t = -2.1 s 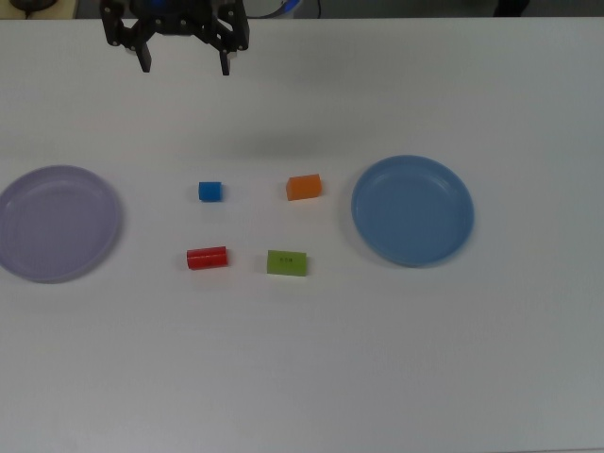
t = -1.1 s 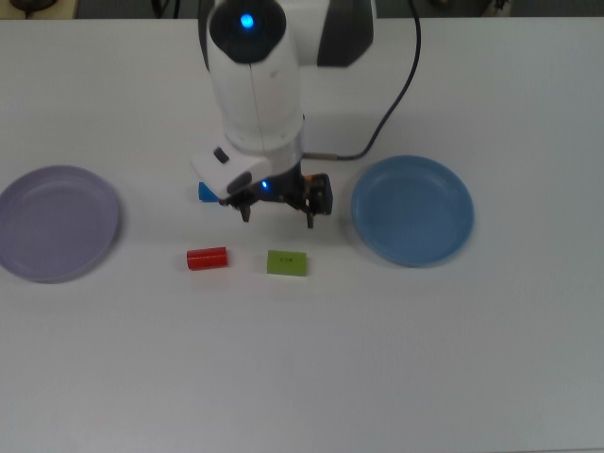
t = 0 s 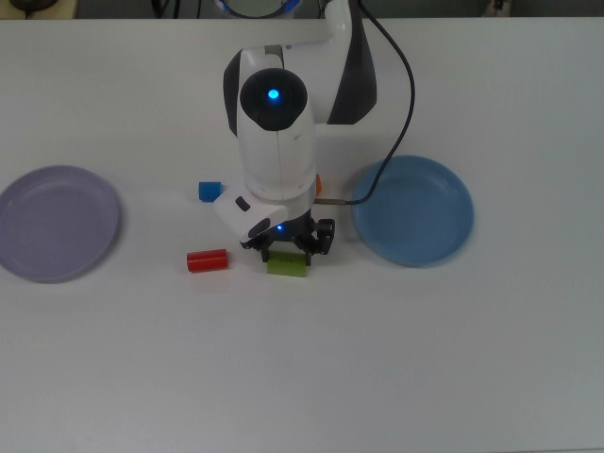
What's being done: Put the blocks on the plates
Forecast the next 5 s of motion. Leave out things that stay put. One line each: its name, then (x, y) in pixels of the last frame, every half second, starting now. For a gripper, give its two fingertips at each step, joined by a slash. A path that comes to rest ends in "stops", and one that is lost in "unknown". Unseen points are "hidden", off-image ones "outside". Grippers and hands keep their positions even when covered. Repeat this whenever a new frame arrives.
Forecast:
green rectangular block: (287, 263) (294, 257) (336, 226) (380, 212) (387, 219) stops
orange block: (304, 187) (304, 187) hidden (304, 187) (304, 187) (304, 187) (304, 187) (303, 187) (302, 190) (307, 192) (393, 175)
gripper: (269, 258)/(308, 261) (268, 259)/(306, 262) (324, 216)/(365, 214) (361, 211)/(398, 208) (351, 212)/(406, 209) (263, 204)/(315, 192) (273, 194)/(324, 184) (272, 185)/(322, 176) (282, 186)/(311, 180) (286, 189)/(316, 183) (379, 167)/(409, 162)

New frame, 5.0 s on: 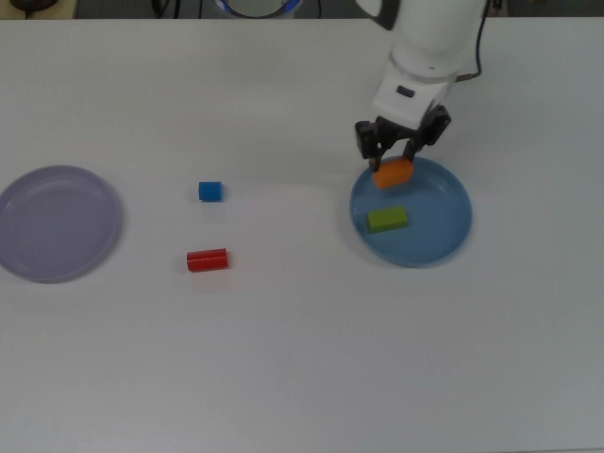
orange block: (393, 173) (395, 200) stops
red cylinder block: (208, 260) (208, 260) (208, 260) (208, 260) (208, 260) (208, 260) (207, 261) (198, 263) (125, 248) (68, 242) (57, 244)
gripper: (376, 167)/(406, 161) (381, 195)/(415, 191) (365, 196)/(418, 191) (230, 214)/(288, 210) (202, 235)/(257, 225) (175, 248)/(230, 241) (176, 254)/(231, 247) (184, 262)/(223, 259) (109, 245)/(152, 247) (48, 230)/(88, 234) (30, 234)/(73, 240)

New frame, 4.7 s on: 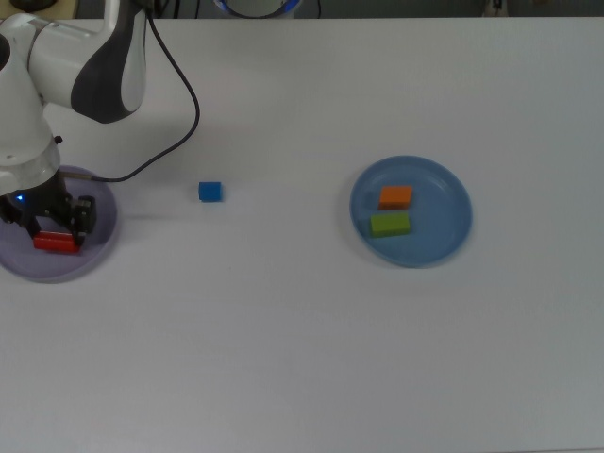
small blue block: (210, 192) (210, 192) (210, 192) (210, 192) (206, 192) (196, 193) (146, 194) (81, 206) (76, 218) stops
gripper: (39, 235)/(79, 240) (25, 232)/(80, 240) (66, 229)/(122, 233) (167, 193)/(221, 193) (179, 184)/(219, 182) (196, 189)/(221, 187) (137, 190)/(160, 190) (71, 197)/(94, 199) (48, 210)/(88, 214) (102, 219)/(159, 224) (177, 126)/(243, 133)

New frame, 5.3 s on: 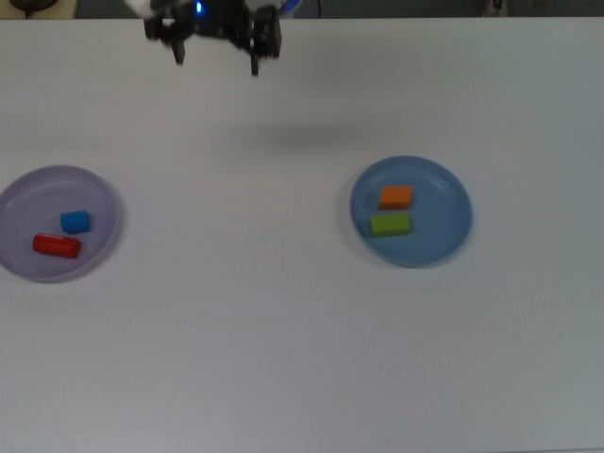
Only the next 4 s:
gripper: (184, 56)/(253, 67) outside/(253, 9) (164, 18)/(236, 30) (165, 46)/(238, 55) (174, 56)/(247, 61) (187, 57)/(260, 60) (218, 59)/(290, 57) (217, 58)/(290, 56) (216, 54)/(290, 52)

